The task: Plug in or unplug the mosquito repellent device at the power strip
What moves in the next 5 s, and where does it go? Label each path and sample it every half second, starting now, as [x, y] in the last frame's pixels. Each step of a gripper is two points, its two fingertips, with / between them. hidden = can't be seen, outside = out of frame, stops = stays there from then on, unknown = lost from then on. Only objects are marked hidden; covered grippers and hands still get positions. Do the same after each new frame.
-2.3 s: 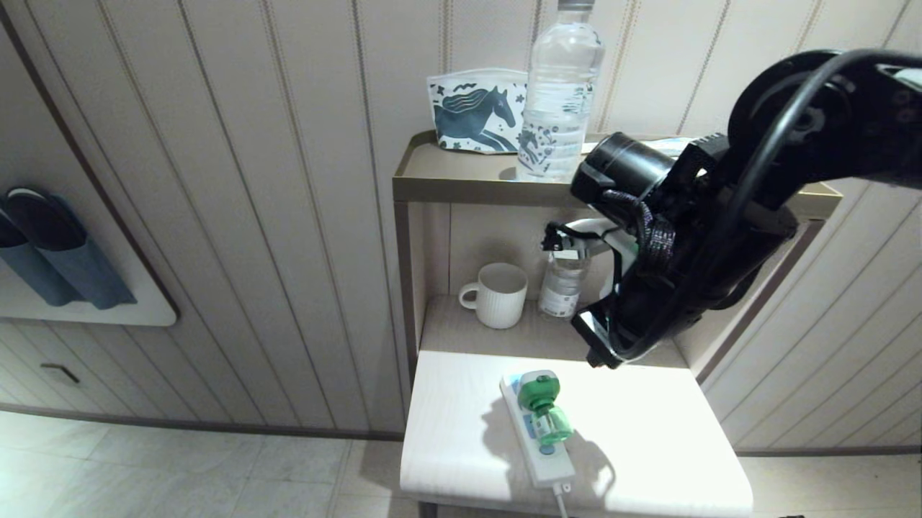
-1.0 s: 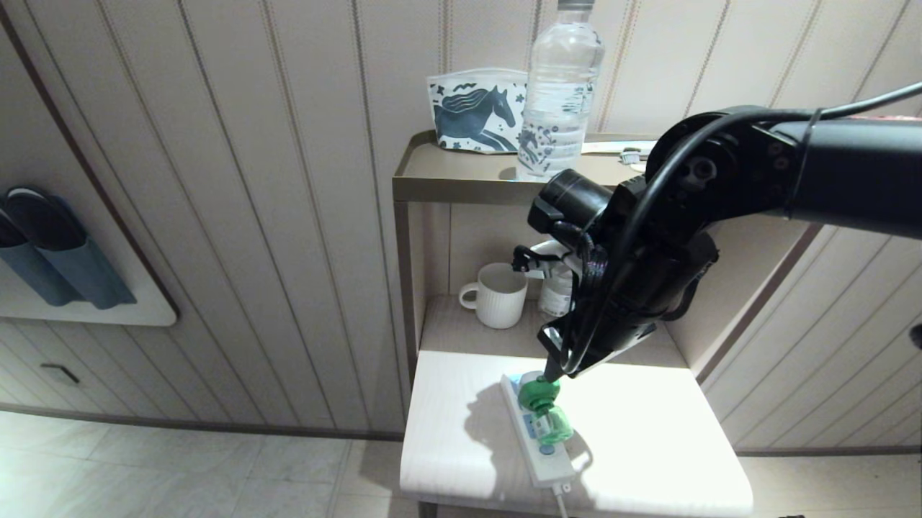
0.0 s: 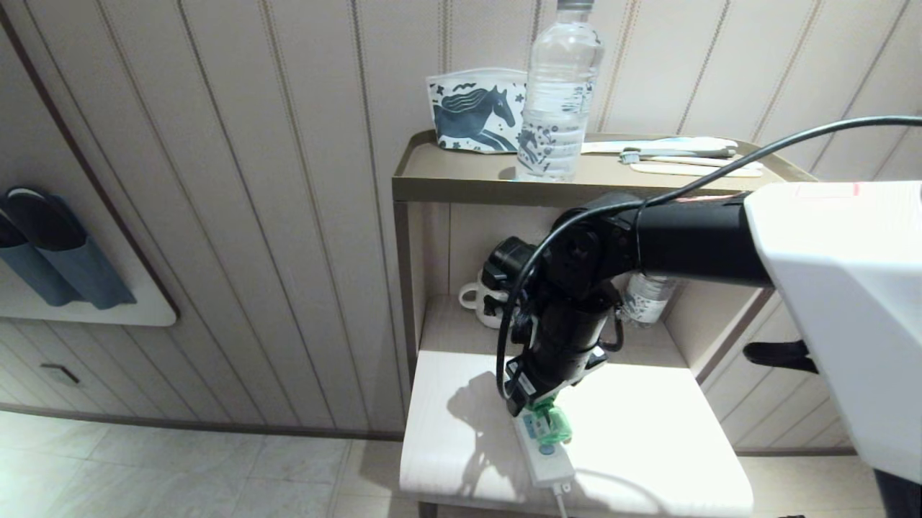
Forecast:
green mosquito repellent device: [543, 404] [543, 404] [543, 404] [545, 404] [546, 404] [546, 404] [546, 404] [544, 403] [539, 399] [534, 394] [526, 389]
white power strip: [537, 429] [537, 429] [537, 429] [537, 429] [537, 429] [537, 429] [537, 429] [536, 428] [533, 424] [528, 421] [522, 418]
robot's left gripper: outside outside outside outside outside outside outside outside [227, 458]/[228, 458] outside outside
robot's right gripper: [511, 418]/[567, 385] [497, 413]/[559, 388] [494, 415]/[558, 394] [497, 411]/[562, 392] [513, 410]/[548, 400] [514, 411]/[549, 400] [514, 412]/[549, 401] [514, 411]/[549, 400] [511, 410]/[546, 399] [500, 399]/[534, 389] [492, 392]/[527, 386]

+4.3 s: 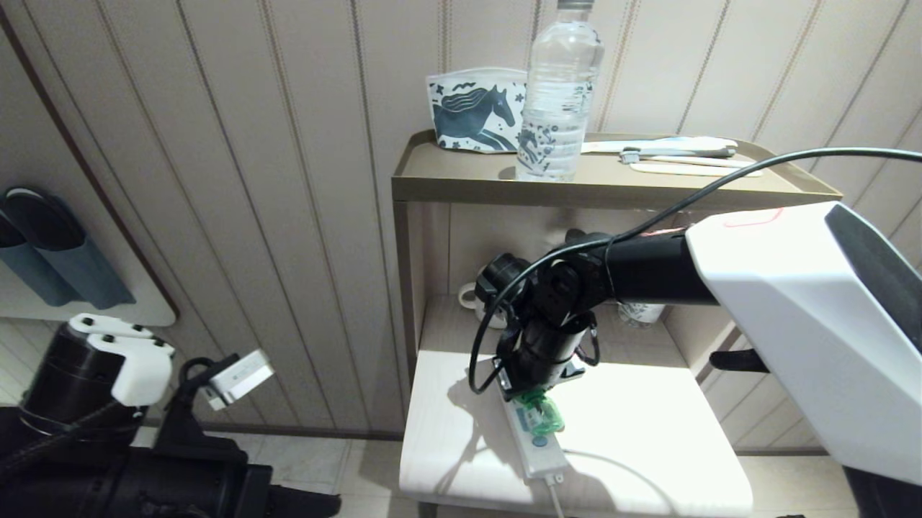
green mosquito repellent device: [536, 396] [529, 391] [522, 386] [518, 384] stops
white power strip: [530, 422] [524, 419] [518, 416] [515, 414] stops
robot's left gripper: [339, 517]/[340, 517] outside outside [477, 507]/[479, 507] [478, 485]/[480, 485] [505, 461]/[507, 461] [528, 454]/[529, 454] [521, 448]/[522, 449] [506, 453]/[507, 454] stops
robot's right gripper: [503, 400]/[537, 390] [498, 397]/[532, 389] [489, 388]/[523, 383] [484, 386]/[519, 381] [485, 385]/[519, 380] [483, 383]/[517, 378] [482, 382]/[515, 377] [482, 382]/[516, 378] [481, 382]/[515, 377] [478, 376]/[513, 372] [477, 370]/[512, 366]

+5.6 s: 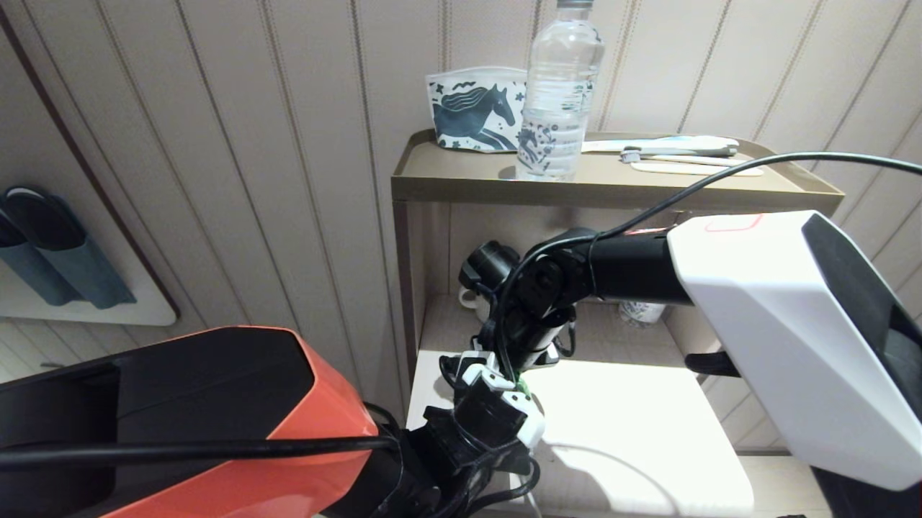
green mosquito repellent device: [513, 378] [513, 378] [513, 379] [514, 383] [514, 383] [514, 380] [514, 371] [524, 364] [544, 361] [598, 387] [653, 422]
robot's left gripper: [504, 431]/[506, 431] [510, 412]/[511, 413] [516, 416]/[518, 416] [519, 452]/[521, 452] [512, 454]/[513, 454] [510, 455]/[511, 455] [508, 458]/[510, 458] [509, 450]/[511, 451] [500, 368]/[502, 369] [391, 371]/[392, 371] [152, 397]/[154, 397]
robot's right gripper: [478, 378]/[512, 373] [478, 381]/[512, 376] [477, 384]/[511, 378] [477, 383]/[511, 378] [477, 382]/[510, 377] [475, 380]/[509, 375] [476, 365]/[511, 360] [486, 358]/[522, 354] [502, 351]/[541, 347] [551, 374]/[593, 368] [603, 395]/[646, 389]

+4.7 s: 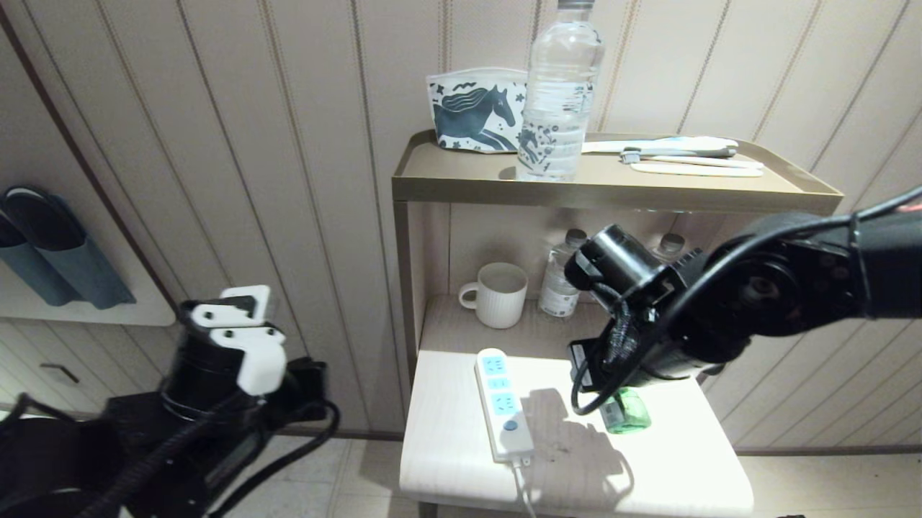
green mosquito repellent device: [619, 399] [661, 423] [671, 424] [657, 421] [643, 419] [632, 415] [622, 410] [611, 405] [604, 403] stops
robot's left gripper: [310, 369]/[312, 369] [89, 435]/[91, 435] outside outside outside outside outside stops
robot's right gripper: [572, 383]/[615, 376] [612, 389]/[655, 385] [624, 395]/[668, 392] [604, 387]/[644, 385] [600, 391]/[640, 387] [600, 391]/[639, 388] [586, 386]/[623, 380] [573, 380]/[608, 374] [572, 380]/[606, 375] [573, 386]/[606, 380] [574, 390]/[611, 384]

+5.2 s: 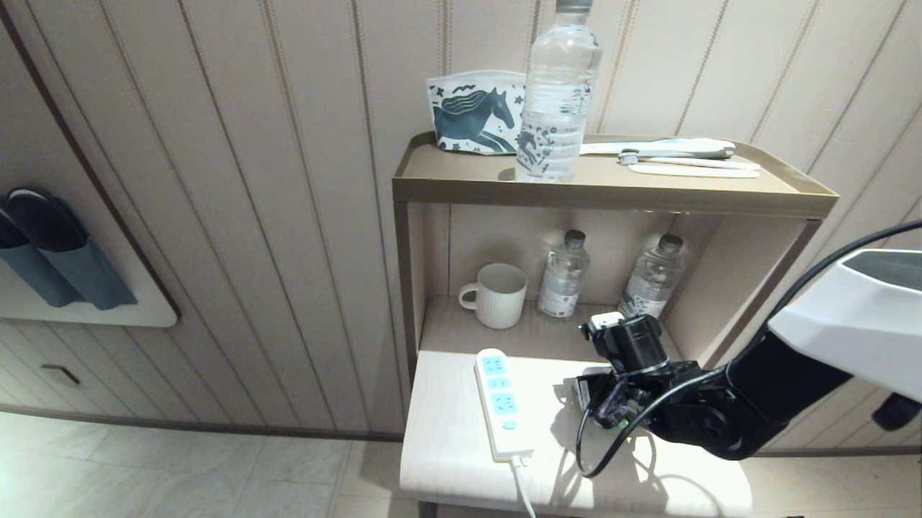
green mosquito repellent device: [601, 406] [601, 406] [601, 405] [598, 404] [563, 402] stops
robot's right gripper: [571, 389]/[616, 382] [568, 388]/[624, 378] [574, 380]/[636, 371] [574, 373]/[640, 364] [568, 359]/[636, 349] [614, 358]/[672, 348] [895, 435]/[899, 434] outside outside outside outside

